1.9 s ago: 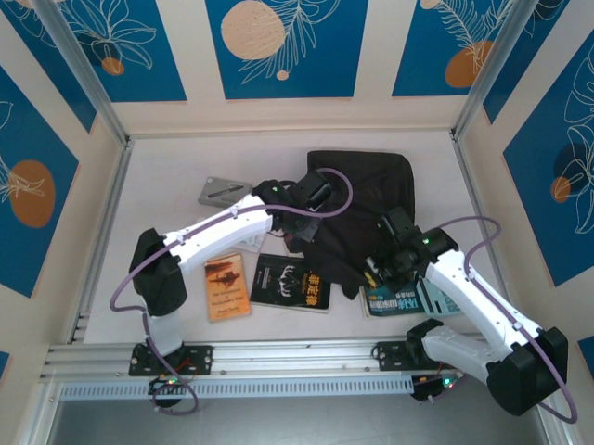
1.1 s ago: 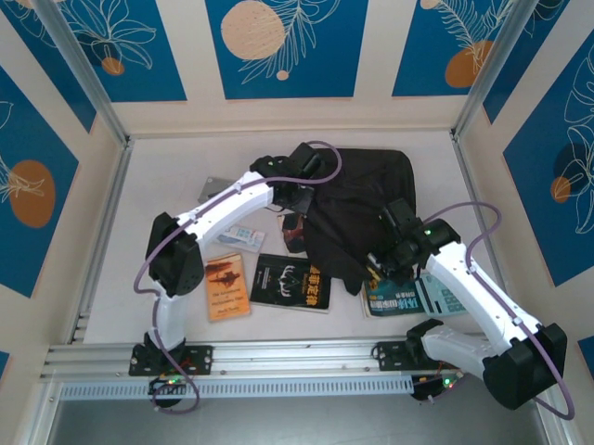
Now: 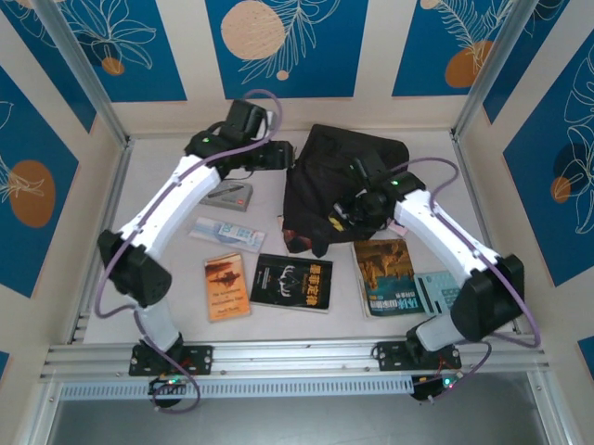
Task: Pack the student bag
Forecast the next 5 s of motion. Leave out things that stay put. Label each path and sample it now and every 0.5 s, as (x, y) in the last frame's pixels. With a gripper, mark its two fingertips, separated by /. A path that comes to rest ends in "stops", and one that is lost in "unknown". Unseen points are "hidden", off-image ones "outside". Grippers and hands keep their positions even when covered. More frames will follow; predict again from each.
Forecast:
black backpack: (341, 185) (329, 185) (329, 188) (327, 192) (321, 195) (317, 205) (318, 200) (322, 193) stops
robot's left gripper: (270, 158)/(289, 157) (256, 212)/(273, 206) (269, 214)/(282, 208) (273, 219)/(273, 219) (265, 217)/(265, 217) (254, 238)/(254, 238) (253, 234)/(253, 234) (249, 228)/(249, 228) (243, 224)/(251, 224) (234, 197)/(248, 195) (239, 190)/(258, 183)
robot's right gripper: (334, 222)/(334, 223) (296, 226)/(298, 227) (291, 232)/(291, 232) (289, 228)/(298, 233) (308, 199)/(320, 199) (304, 202)/(326, 189) (315, 193)/(316, 193) (326, 178)/(326, 178) (331, 168)/(331, 168) (326, 167)/(326, 167) (325, 167)/(325, 167)

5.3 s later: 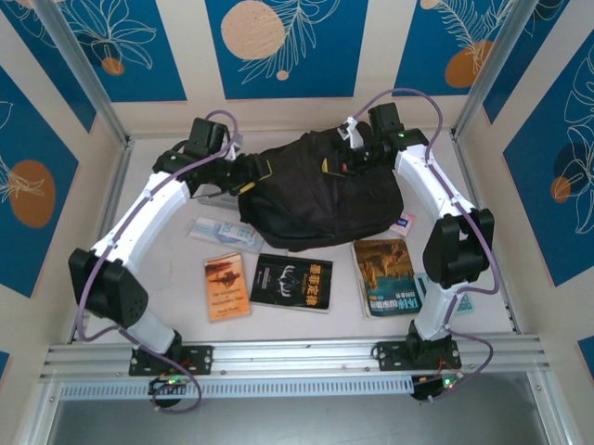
small pink card box: (402, 223) (403, 223) (403, 223) (403, 223) (403, 223) (403, 223) (405, 222) (406, 221) (294, 234) (283, 221) (274, 213)
robot's left gripper: (254, 183)/(268, 173) (279, 166)/(279, 165) (293, 155)/(293, 154) (302, 162)/(302, 161) (299, 165)/(299, 165) (298, 167)/(298, 167) (297, 167)/(297, 167) (296, 167)/(296, 167) (295, 169)/(295, 169) stops
robot's right gripper: (324, 169)/(324, 169) (323, 162)/(334, 163) (382, 194)/(382, 194) (367, 212)/(376, 214) (397, 232)/(421, 243) (395, 221)/(422, 234) (396, 223)/(412, 230) (395, 201)/(410, 208) (324, 220)/(338, 215) (277, 243)/(287, 230) (280, 231)/(298, 211)

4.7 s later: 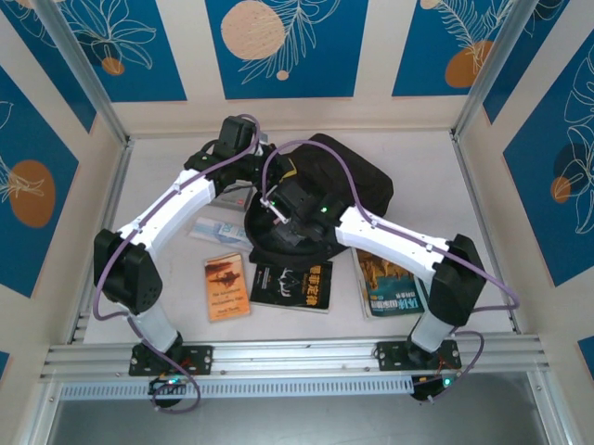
light blue calculator: (443, 293) (443, 293) (443, 293) (443, 293) (443, 293) (446, 292) (439, 281) (413, 250) (370, 236) (313, 226) hidden
robot's right gripper: (282, 232)/(299, 213) (293, 226)/(311, 209) (373, 264)/(392, 260) (397, 273)/(419, 276) (406, 282)/(427, 285) (418, 285)/(427, 286) (423, 270)/(426, 270) (399, 233)/(402, 233) (365, 225)/(369, 224) (322, 244)/(325, 241) (295, 236)/(297, 233)

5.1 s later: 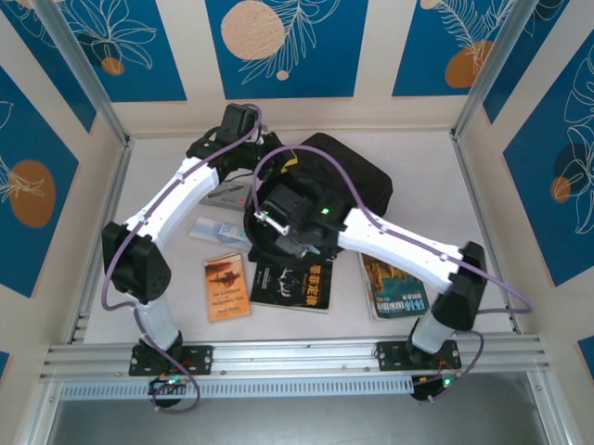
black backpack: (316, 198) (316, 198) (316, 198) (316, 198) (316, 198) (318, 198) (323, 196) (345, 195) (340, 199) (343, 202) (343, 204)
small pink card box: hidden (273, 213) (274, 212) (274, 212) (274, 212) (275, 212) (279, 209) (307, 204) (304, 189) (305, 192) (305, 194)
light blue calculator: hidden hidden hidden (320, 210) (320, 210) (321, 210) (326, 205) (353, 199) (338, 208) (341, 209) (342, 211)
robot's left gripper: (295, 162)/(295, 161) (295, 162)/(296, 162) (297, 162)/(297, 161) (297, 164)/(297, 163) (297, 164)/(297, 163) (294, 165)/(296, 162) (271, 162)/(287, 150) (215, 187)/(239, 160) (209, 228)/(228, 205) (208, 242)/(222, 222) (210, 242)/(221, 225)
robot's right gripper: (293, 235)/(295, 232) (307, 213)/(311, 209) (288, 225)/(304, 210) (320, 190)/(337, 187) (297, 184)/(315, 176) (299, 183)/(299, 183) (341, 150)/(343, 150) (358, 143)/(359, 144) (349, 152)/(350, 152) (350, 159)/(352, 159) (351, 165)/(352, 165)

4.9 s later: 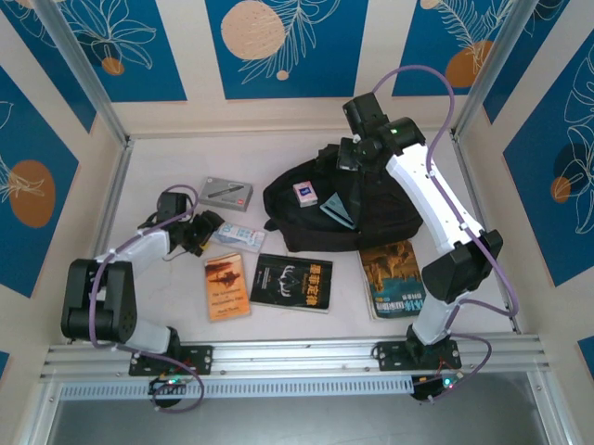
small pink card box: (305, 194) (305, 195) (305, 195) (305, 195) (305, 195) (305, 195) (305, 195) (307, 198) (308, 204) (308, 206) hidden
clear plastic stationery pack: (227, 235) (227, 235) (230, 233) (232, 232) (233, 229) (228, 221) (228, 194) (249, 170) (277, 171) (317, 195) (333, 200)
robot's left gripper: (209, 242)/(221, 225) (212, 244)/(222, 229) (212, 248)/(221, 234) (217, 241)/(222, 233) (220, 238)/(220, 237) (217, 225)/(217, 225) (214, 197)/(214, 197) (231, 156)/(231, 156) (267, 169)/(267, 169) (300, 189)/(300, 189) (314, 193)/(314, 193)

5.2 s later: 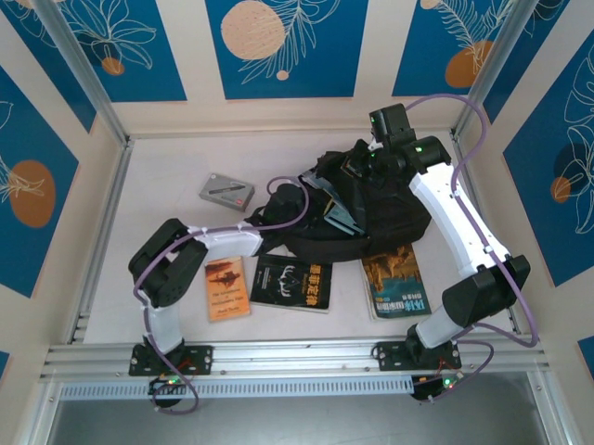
clear plastic stationery pack: (337, 200) (336, 217) stops
robot's left gripper: (331, 198)/(332, 197) (305, 199)/(312, 184) (317, 190)/(324, 171) (321, 178)/(321, 178) (313, 174)/(313, 174) (312, 173)/(312, 173) (275, 161)/(286, 147) (221, 192)/(244, 169) (214, 197)/(233, 173) (222, 197)/(236, 173) (221, 200)/(236, 176)
robot's right gripper: (346, 169)/(347, 169) (349, 176)/(350, 177) (348, 183)/(349, 184) (345, 185)/(349, 187) (320, 187)/(338, 179) (328, 173)/(328, 173) (343, 160)/(343, 160) (355, 160)/(355, 160) (356, 169)/(356, 169) (358, 172)/(358, 172) (362, 172)/(362, 173)

